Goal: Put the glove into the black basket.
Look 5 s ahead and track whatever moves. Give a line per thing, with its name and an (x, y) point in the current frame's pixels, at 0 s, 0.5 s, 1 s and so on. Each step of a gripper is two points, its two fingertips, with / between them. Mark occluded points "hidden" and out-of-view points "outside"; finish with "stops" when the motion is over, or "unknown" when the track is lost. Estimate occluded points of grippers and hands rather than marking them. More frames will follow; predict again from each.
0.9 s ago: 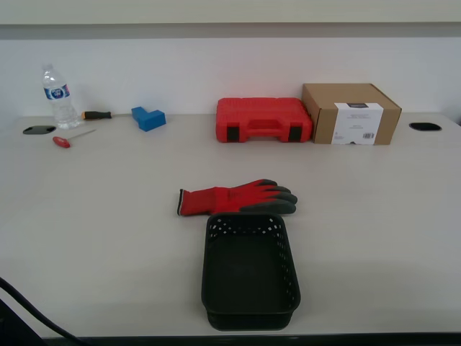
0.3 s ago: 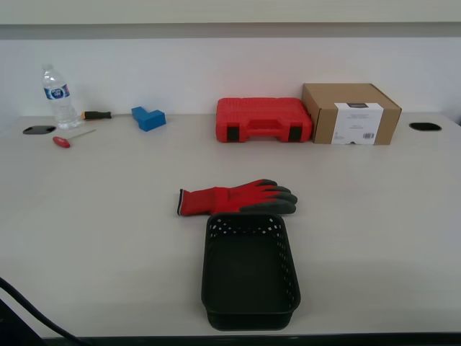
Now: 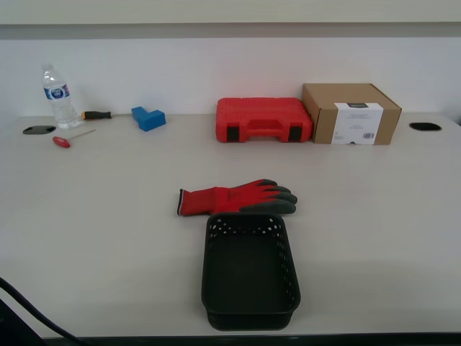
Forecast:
robot's right gripper: outside outside outside outside (281, 118)/(282, 118) (265, 170)/(265, 170) (260, 172)/(275, 168) (264, 207)/(278, 201) (270, 202)/(270, 202) (259, 155)/(260, 155) (251, 104)/(251, 104)

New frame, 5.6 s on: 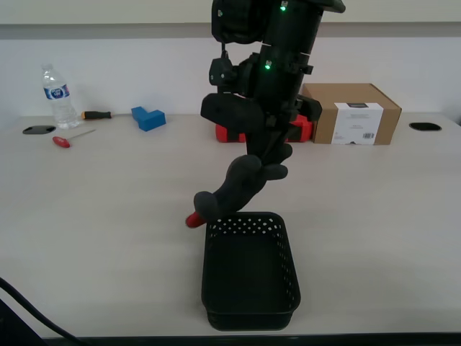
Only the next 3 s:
red and gray work glove: (241, 184) (243, 224) (241, 231) stops
robot's right gripper: (248, 168)/(248, 168) (261, 218)/(261, 218) (258, 237)/(258, 237) (246, 234)/(257, 231) (234, 215)/(248, 213) (249, 85)/(262, 85) (257, 75)/(270, 75)

